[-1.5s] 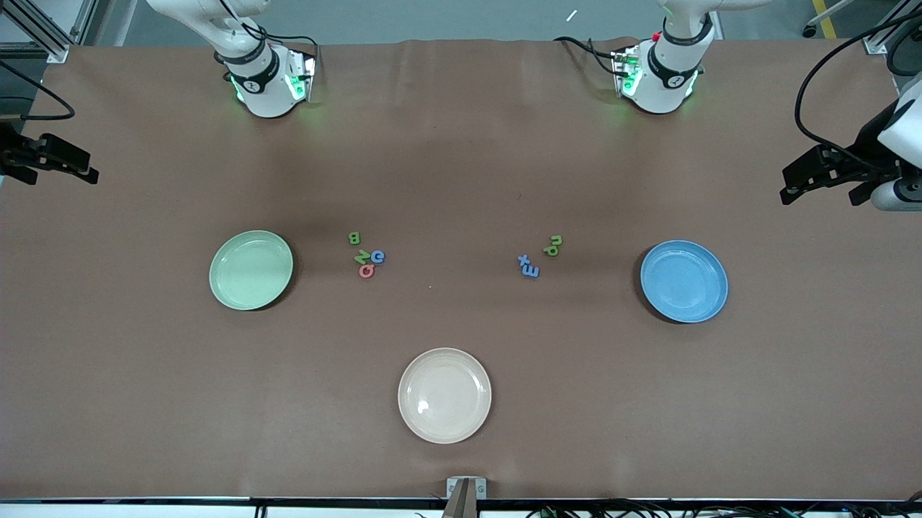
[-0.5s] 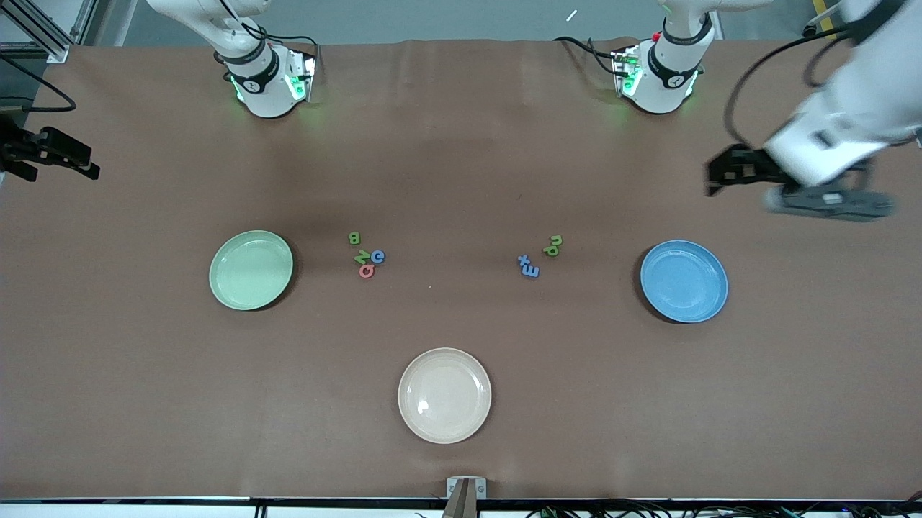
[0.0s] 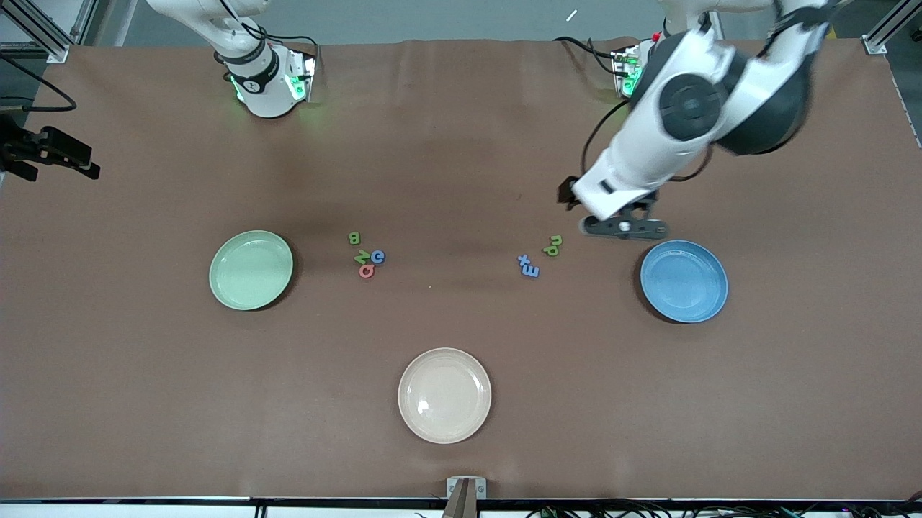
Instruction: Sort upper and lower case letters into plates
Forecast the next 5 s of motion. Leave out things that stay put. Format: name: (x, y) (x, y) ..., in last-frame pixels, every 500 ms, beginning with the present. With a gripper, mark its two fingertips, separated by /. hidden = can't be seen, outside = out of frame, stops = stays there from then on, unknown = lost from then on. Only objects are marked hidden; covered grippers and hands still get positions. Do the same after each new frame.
robot's left gripper: (571, 207)/(619, 211) (546, 223)/(587, 220) (533, 237)/(570, 229) (534, 240)/(569, 234) (541, 242)/(572, 238) (541, 246)/(569, 243) (544, 247)/(565, 244) (542, 245)/(566, 243) (540, 244)/(564, 242) (537, 243)/(564, 241) (536, 252)/(567, 242)
robot's right gripper: (39, 176)/(96, 174) (39, 176)/(96, 174) (39, 176)/(96, 174) (39, 178)/(97, 176) (89, 226)/(140, 224) (186, 231)/(232, 228) (276, 234)/(317, 231) (311, 231)/(349, 226) (324, 243)/(358, 239) (336, 241)/(365, 239) (339, 240)/(365, 239)

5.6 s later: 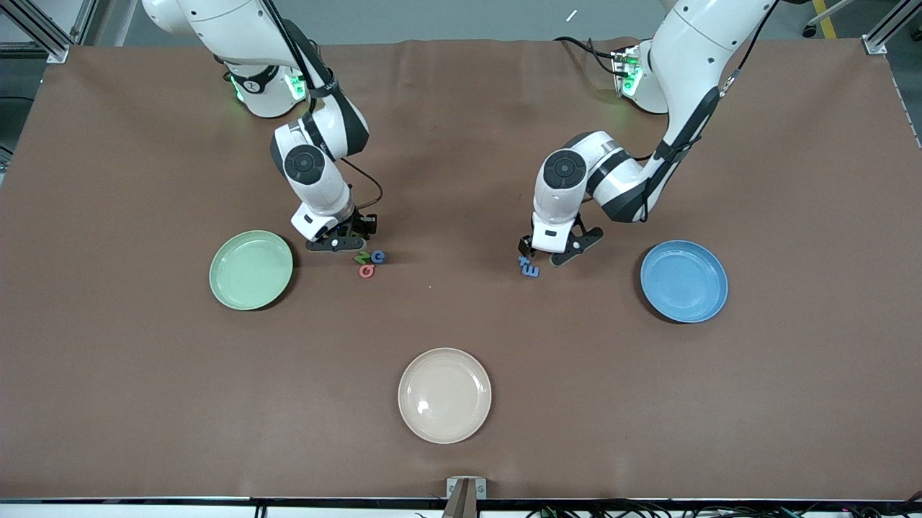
green letter B: (354, 237) (354, 237) (351, 239) (300, 256) (256, 261) stops
robot's left gripper: (532, 253)/(561, 234) (538, 252)/(554, 240) (542, 248)/(548, 244) (540, 251)/(550, 244) (535, 257)/(559, 240) (534, 255)/(562, 242) (535, 248)/(566, 248) (535, 235)/(565, 244) (539, 232)/(568, 242) stops
robot's right gripper: (347, 237)/(367, 236) (349, 237)/(364, 236) (346, 236)/(356, 235) (301, 250)/(312, 249) (242, 259)/(253, 257) (250, 258)/(260, 256) (238, 259)/(269, 253) (276, 253)/(313, 255) (319, 259)/(355, 263) (342, 268)/(373, 275) (355, 269)/(381, 275)

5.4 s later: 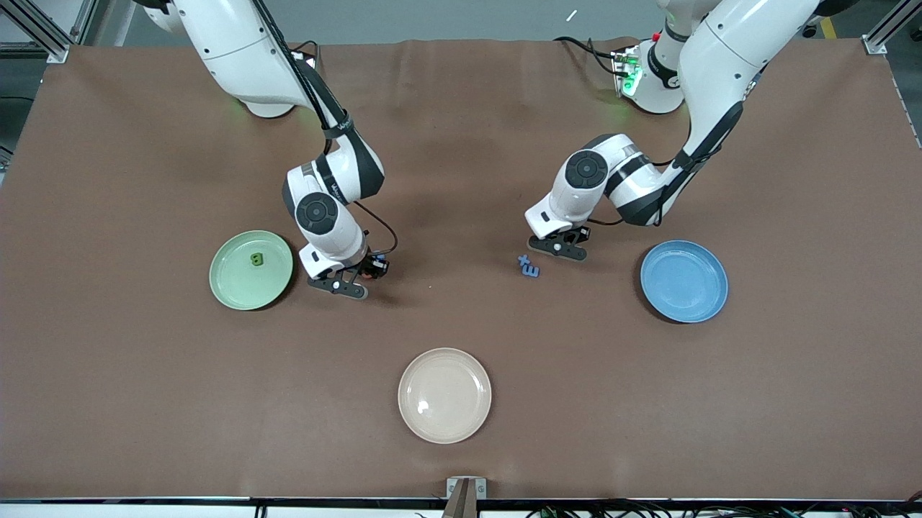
red letter Q: (366, 270) hidden hidden (230, 270) (235, 270) stops
robot's left gripper: (547, 239)/(559, 242) (547, 241)/(559, 243) (559, 247)/(571, 249) (593, 255)/(605, 255) (658, 261)/(671, 263) (692, 268)/(706, 271) (687, 276)/(700, 279) (686, 275)/(698, 278) (679, 274)/(701, 280) (616, 256)/(656, 265) (550, 235)/(589, 237)
robot's right gripper: (363, 272)/(376, 275) (341, 268)/(355, 271) (267, 273)/(282, 273) (225, 273)/(239, 271) (228, 269)/(241, 267) (219, 270)/(248, 265) (248, 264)/(284, 262) (301, 256)/(335, 265) (338, 252)/(369, 265) stops

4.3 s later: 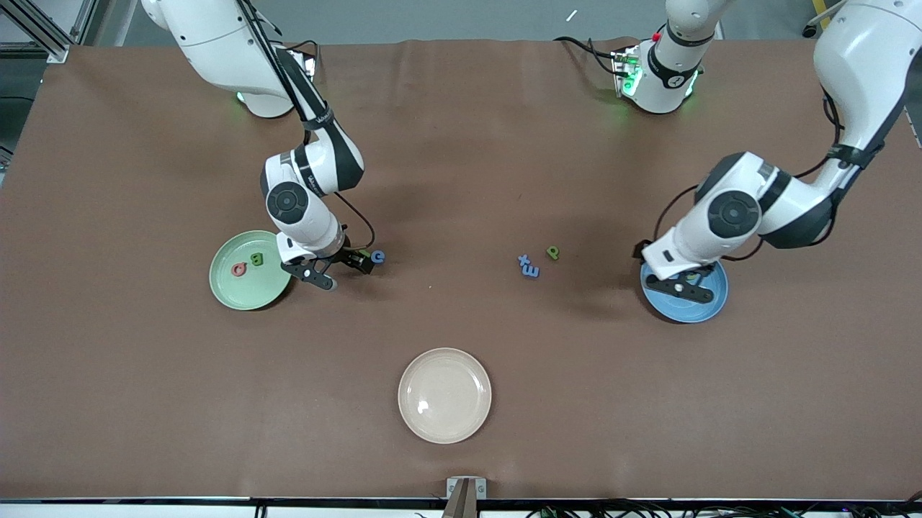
green letter N: (362, 258) (362, 258) (362, 258) (362, 258) (357, 258) (324, 263) (291, 268) (269, 272) (274, 272) (274, 272) hidden
robot's left gripper: (645, 262)/(684, 272) (568, 239)/(607, 247) (546, 248)/(583, 235) (540, 260)/(569, 239) (542, 261)/(565, 244) (542, 261)/(561, 247) (544, 258)/(557, 249) (547, 259)/(556, 253) (578, 262)/(589, 258) (634, 257)/(646, 257) (660, 264)/(672, 266)
robot's right gripper: (334, 256)/(366, 270) (336, 257)/(367, 271) (350, 248)/(380, 262) (352, 249)/(379, 260) (357, 252)/(371, 258) (346, 251)/(358, 256) (275, 263)/(288, 266) (267, 267)/(280, 269) (265, 268)/(282, 271) (248, 262)/(284, 267) (299, 250)/(335, 259)

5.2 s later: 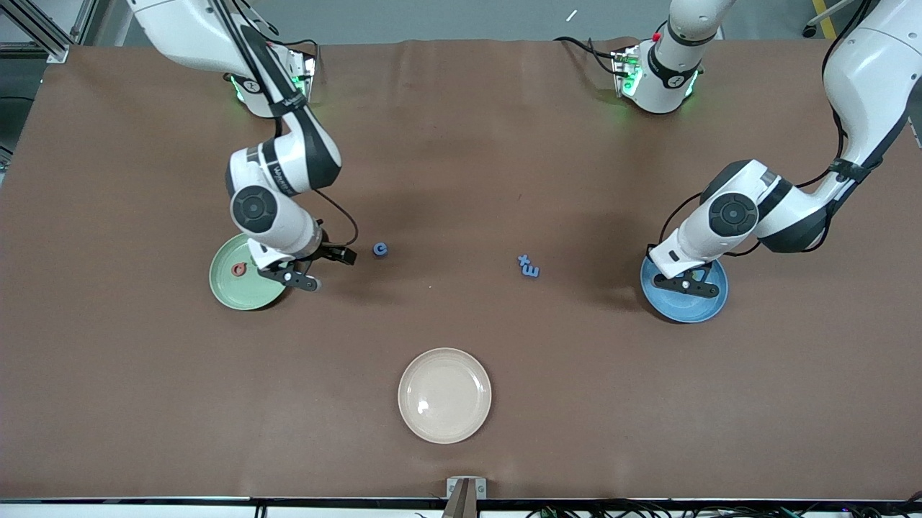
blue letter G: (380, 249) (380, 249) hidden hidden hidden (380, 249) (379, 248) hidden hidden (246, 278) (247, 283)
robot's left gripper: (662, 265)/(674, 267) (664, 265)/(676, 267) (665, 264)/(677, 266) (660, 263)/(681, 267) (621, 258)/(660, 265) (548, 256)/(588, 254) (512, 269)/(549, 267) (512, 269)/(547, 272) (518, 273)/(547, 275) (517, 275)/(541, 277) (522, 277)/(538, 278)
robot's right gripper: (313, 249)/(349, 260) (345, 249)/(379, 261) (355, 251)/(387, 263) (362, 248)/(393, 259) (366, 247)/(392, 256) (373, 247)/(389, 252) (370, 244)/(383, 248) (307, 254)/(321, 256) (245, 267)/(260, 266) (240, 276)/(254, 276) (239, 282)/(252, 281)

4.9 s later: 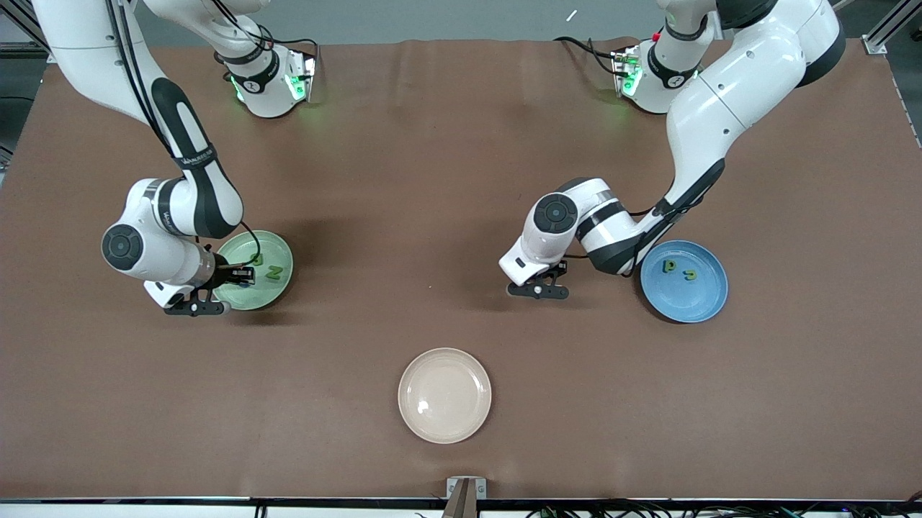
robot's left gripper: (521, 276)/(538, 278) (522, 277)/(537, 278) (541, 282)/(557, 282) (599, 276)/(615, 277) (671, 284)/(687, 286) (686, 296)/(703, 299) (687, 303)/(704, 306) (687, 303)/(703, 306) (678, 301)/(711, 307) (636, 283)/(677, 287) (547, 259)/(586, 252)
robot's right gripper: (238, 281)/(252, 281) (241, 283)/(255, 283) (239, 284)/(257, 284) (222, 281)/(259, 280) (190, 262)/(230, 260) (125, 247)/(172, 246) (83, 244)/(133, 242) (72, 243)/(124, 241) (61, 243)/(115, 240) (70, 241)/(123, 238) (71, 233)/(124, 230)

